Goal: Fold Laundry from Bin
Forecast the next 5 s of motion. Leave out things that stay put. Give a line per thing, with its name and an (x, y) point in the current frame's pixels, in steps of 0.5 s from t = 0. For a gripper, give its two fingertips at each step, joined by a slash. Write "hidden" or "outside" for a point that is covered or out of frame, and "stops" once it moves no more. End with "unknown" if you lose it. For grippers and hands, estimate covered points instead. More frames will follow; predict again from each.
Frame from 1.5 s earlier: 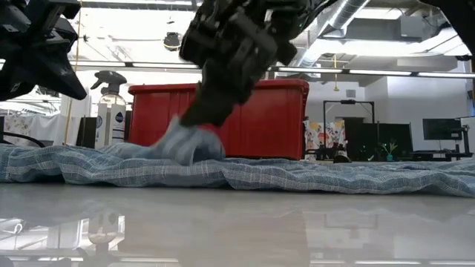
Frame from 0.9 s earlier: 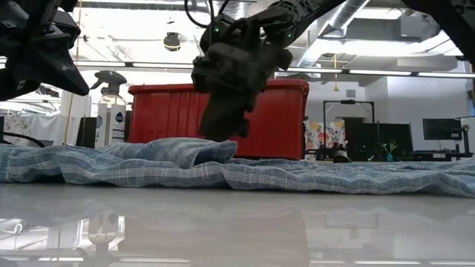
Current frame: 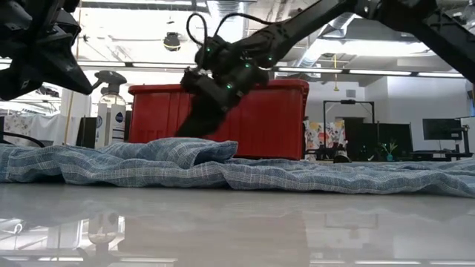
robot's left gripper: (93, 90)/(93, 90) (93, 90)/(93, 90) (122, 83)/(124, 81) (155, 128)/(158, 123) (168, 127)/(168, 122) (165, 149)/(165, 145) (169, 135)/(168, 131) (172, 144)/(171, 141) (175, 144)/(172, 143) (179, 109)/(174, 103) (161, 106)/(154, 104)
robot's right gripper: (174, 132)/(177, 139) (179, 158)/(181, 163) (179, 152)/(179, 152) (171, 137)/(171, 138) (171, 137)/(171, 138) (174, 139)/(174, 139) (175, 141)/(175, 141) (179, 145)/(179, 145) (180, 145)/(180, 145) (177, 140)/(177, 140) (170, 116)/(170, 117)

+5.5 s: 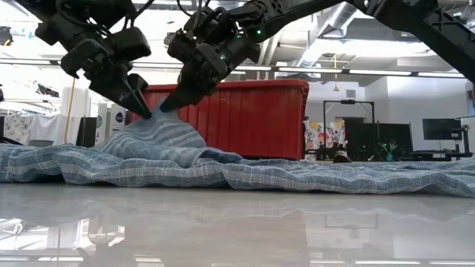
robot's left gripper: (150, 116)/(144, 113) (154, 110)/(148, 108) (151, 122)/(151, 122) (149, 126)/(149, 126) (147, 127)/(147, 127) (148, 127)/(148, 127) (149, 127)/(149, 127) (150, 126)/(150, 126) (152, 125)/(152, 125) stops
robot's right gripper: (162, 104)/(162, 104) (161, 103)/(160, 103) (159, 102)/(159, 102) (183, 97)/(184, 107) (255, 113)/(256, 124) (245, 95)/(253, 107) (227, 113)/(243, 138) (205, 110)/(224, 142) (208, 111)/(228, 142) (211, 114)/(232, 144) (199, 118)/(220, 149)

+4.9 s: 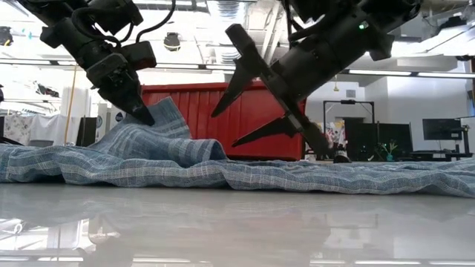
robot's left gripper: (154, 123)/(154, 123) (154, 123)/(154, 123) (154, 123)/(154, 123) (154, 123)/(154, 123) (156, 122)/(156, 122) (156, 122)/(156, 122) (156, 122)/(156, 122) (156, 122)/(156, 122) (152, 123)/(152, 123) (145, 117)/(145, 117) (126, 118)/(126, 118)
robot's right gripper: (210, 114)/(231, 144) (181, 121)/(205, 152) (197, 119)/(221, 144) (206, 148)/(232, 169) (204, 156)/(222, 171) (213, 161)/(213, 161) (211, 142)/(211, 142) (222, 124)/(222, 124) (218, 123)/(219, 123) (216, 120)/(216, 120) (212, 126)/(212, 126)

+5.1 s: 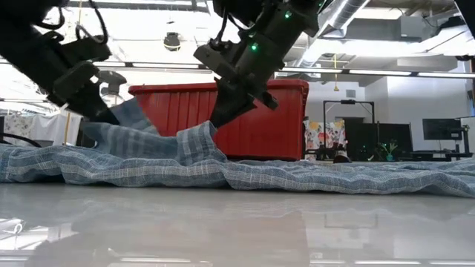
robot's left gripper: (120, 124)/(120, 124) (116, 133)/(116, 133) (121, 140)/(127, 139) (127, 156)/(132, 154) (134, 153)/(134, 153) (144, 117)/(144, 117) (136, 105)/(136, 105) (123, 100)/(123, 100) (115, 101)/(115, 101) (104, 122)/(104, 122) (100, 122)/(95, 116)
robot's right gripper: (211, 124)/(212, 125) (209, 123)/(209, 123) (208, 122)/(209, 122) (209, 123)/(209, 123) (209, 123)/(209, 123) (209, 120)/(209, 120) (209, 94)/(209, 94) (195, 73)/(195, 73) (182, 85)/(182, 85) (178, 92)/(178, 92) (179, 94)/(179, 94)

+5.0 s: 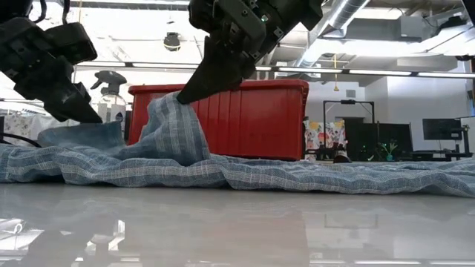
blue plaid garment: (218, 162) (220, 164) (220, 164) (219, 163) (212, 159) (205, 156) (210, 160) (216, 166) stops
robot's left gripper: (100, 122)/(95, 116) (99, 135)/(94, 131) (109, 134)/(107, 133) (111, 133)/(111, 133) (109, 79)/(109, 79) (41, 100)/(41, 100) (38, 126)/(38, 126) (44, 125)/(44, 125) (53, 84)/(53, 84) (57, 95)/(57, 95) (65, 96)/(65, 96)
robot's right gripper: (179, 94)/(179, 94) (178, 93)/(178, 93) (178, 93)/(178, 93) (178, 93)/(178, 93) (178, 90)/(178, 90) (186, 90)/(185, 90) (186, 86)/(186, 89) (191, 74)/(187, 92) (214, 109)/(211, 121) (215, 137)/(202, 129) (213, 162)/(202, 149)

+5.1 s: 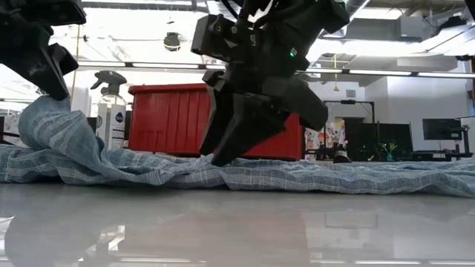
blue plaid garment: (214, 165) (214, 165) (214, 165) (214, 165) (212, 163) (213, 162) (214, 162) (215, 161) (217, 162) (221, 166) (228, 169)
robot's left gripper: (65, 96)/(65, 96) (65, 96)/(65, 96) (69, 96)/(69, 96) (69, 96)/(69, 96) (73, 96)/(73, 96) (82, 93)/(82, 93) (86, 92)/(86, 92) (94, 83)/(94, 83) (98, 82)/(98, 82) (87, 109)/(86, 109) (87, 109)/(82, 109)
robot's right gripper: (213, 161)/(201, 149) (202, 159)/(191, 148) (205, 180)/(193, 167) (201, 171)/(200, 169) (195, 148)/(195, 148) (204, 151)/(204, 151) (206, 144)/(206, 144) (209, 146)/(209, 145) (214, 149)/(213, 148) (229, 151)/(225, 148) (219, 73)/(214, 78)

